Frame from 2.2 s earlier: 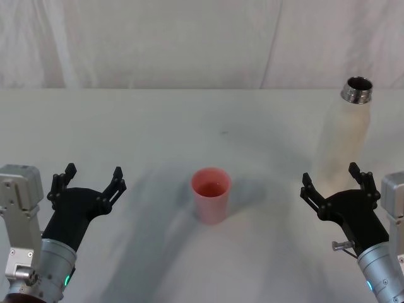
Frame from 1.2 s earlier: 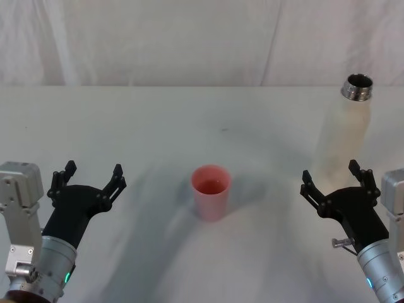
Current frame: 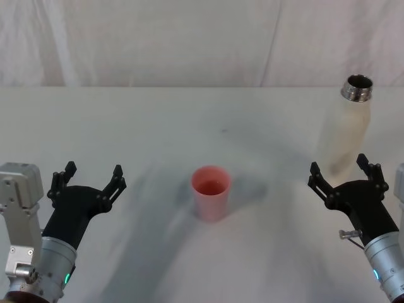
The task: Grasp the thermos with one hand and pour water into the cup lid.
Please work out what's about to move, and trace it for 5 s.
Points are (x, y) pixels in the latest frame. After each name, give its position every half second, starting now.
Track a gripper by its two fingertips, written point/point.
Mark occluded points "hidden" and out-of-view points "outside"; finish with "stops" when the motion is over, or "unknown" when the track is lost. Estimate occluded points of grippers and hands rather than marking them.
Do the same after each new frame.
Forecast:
white thermos bottle: (342, 137) (342, 137) (342, 137) (342, 137) (342, 137) (342, 137) (342, 137) (342, 137) (342, 128) (337, 117) (327, 110)
robot's right gripper: (313, 161)/(357, 154) (318, 150)/(361, 145) (322, 143)/(365, 138) (325, 137)/(367, 134) (323, 131)/(365, 128) (321, 130)/(362, 127) (318, 131)/(359, 127) (319, 130)/(358, 127) (322, 122)/(362, 118) (307, 113)/(351, 99) (299, 114)/(342, 93)

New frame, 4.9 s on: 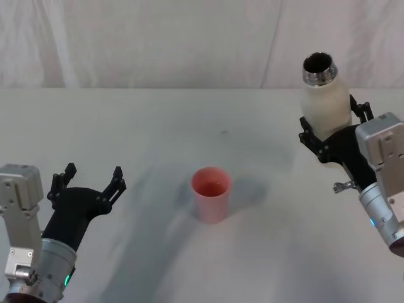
white thermos bottle: (330, 110) (317, 106) (301, 114) (289, 125) (281, 135) (280, 140) (281, 144) (281, 148) (281, 147) (281, 146) (280, 144)
robot's right gripper: (300, 114)/(343, 94) (289, 116)/(330, 89) (274, 128)/(310, 98) (262, 143)/(291, 111) (256, 153)/(277, 118) (258, 155)/(276, 121) (258, 159)/(275, 126) (258, 163)/(272, 130) (258, 167)/(269, 133) stops

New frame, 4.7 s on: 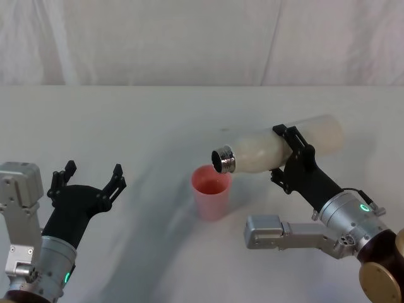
white thermos bottle: (281, 146) (280, 143) (281, 140) (282, 139) (281, 137) (281, 136) (282, 133) (282, 131) stops
robot's right gripper: (259, 166)/(268, 133) (259, 163)/(268, 130) (262, 160)/(269, 127) (261, 158)/(269, 126) (260, 157)/(267, 125) (261, 156)/(267, 124) (261, 154)/(268, 122) (261, 152)/(267, 121) (262, 152)/(268, 121) stops

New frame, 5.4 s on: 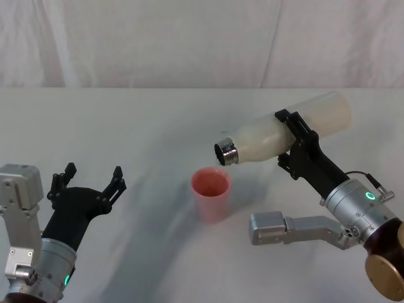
white thermos bottle: (285, 128) (285, 127) (288, 125) (300, 119) (328, 117) (333, 123) (336, 130) (333, 134) stops
robot's right gripper: (265, 149)/(271, 117) (260, 147)/(277, 112) (261, 139)/(288, 105) (274, 130)/(310, 104) (303, 116)/(343, 107) (313, 118)/(352, 112) (315, 125)/(354, 120) (312, 129)/(350, 122) (309, 132)/(347, 124) stops

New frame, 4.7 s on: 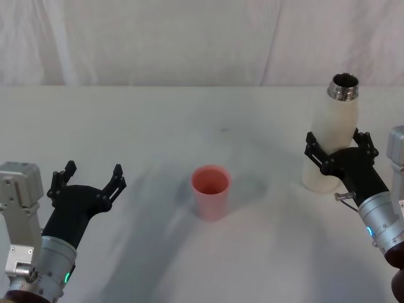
robot's right gripper: (309, 131)/(347, 124) (309, 131)/(347, 124) (309, 131)/(348, 124) (308, 131)/(349, 124) (309, 133)/(350, 125) (306, 138)/(346, 130) (306, 143)/(347, 135) (312, 147)/(352, 140) (317, 151)/(358, 144) (325, 157)/(367, 150) (325, 166)/(367, 158)

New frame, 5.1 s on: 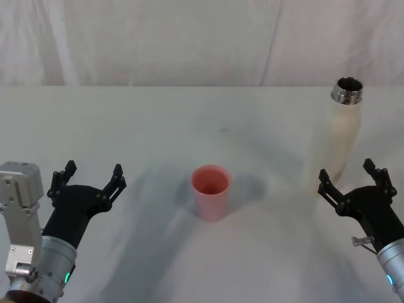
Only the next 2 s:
robot's right gripper: (322, 168)/(364, 159) (308, 174)/(349, 164) (300, 177)/(341, 166) stops

